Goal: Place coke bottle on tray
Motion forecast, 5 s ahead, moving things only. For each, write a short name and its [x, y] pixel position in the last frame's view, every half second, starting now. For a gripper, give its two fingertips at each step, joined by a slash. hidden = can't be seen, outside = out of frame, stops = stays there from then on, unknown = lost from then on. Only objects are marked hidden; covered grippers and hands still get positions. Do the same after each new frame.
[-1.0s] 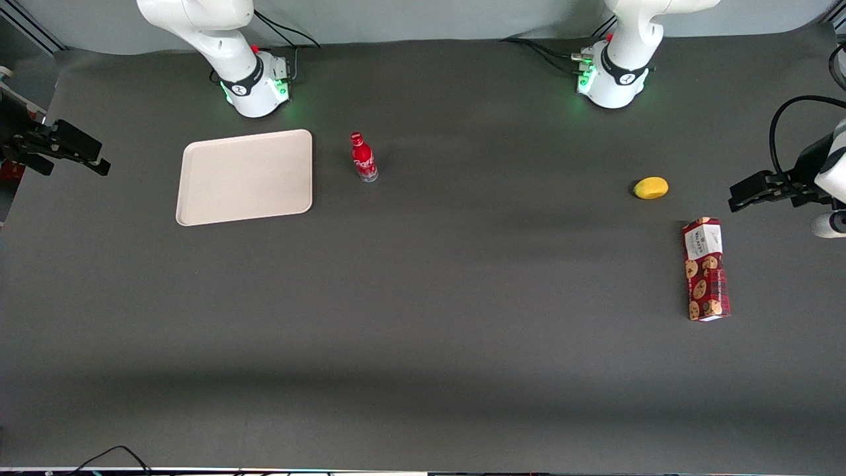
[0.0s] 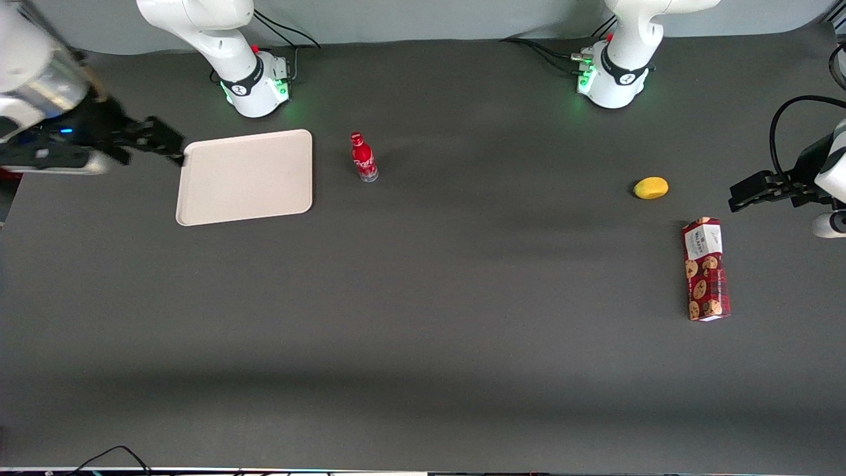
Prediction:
red coke bottle: [364, 157] [364, 157] [364, 157] [364, 157] [364, 157] [364, 157] [364, 157] [362, 157] [332, 157] [246, 158] [190, 162]
gripper: [131, 160]/[182, 162] [268, 128]/[316, 129] [332, 135]/[373, 136] [340, 142]/[378, 142] [340, 145]/[376, 145] [339, 145]/[374, 145] [346, 147]/[369, 147] [353, 148]/[365, 148] [334, 142]/[347, 143] [225, 146]/[240, 145] [129, 135]/[145, 135]

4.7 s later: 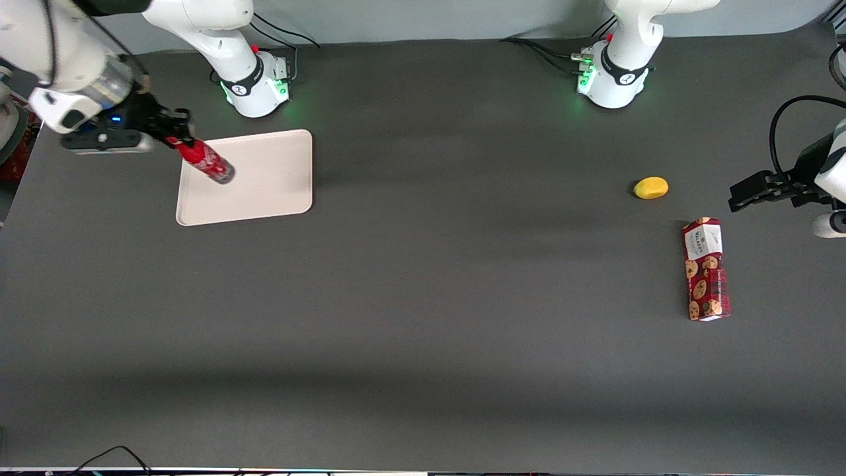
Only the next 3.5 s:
red coke bottle: [204, 159] [181, 164] [161, 170] [178, 179] [184, 185] stops
gripper: [177, 145]/[193, 144] [122, 134]/[137, 134] [134, 160]/[147, 160] [152, 171]/[164, 171] [153, 175]/[168, 175] [136, 174]/[170, 175] [88, 179]/[130, 179] [105, 175]/[156, 176]

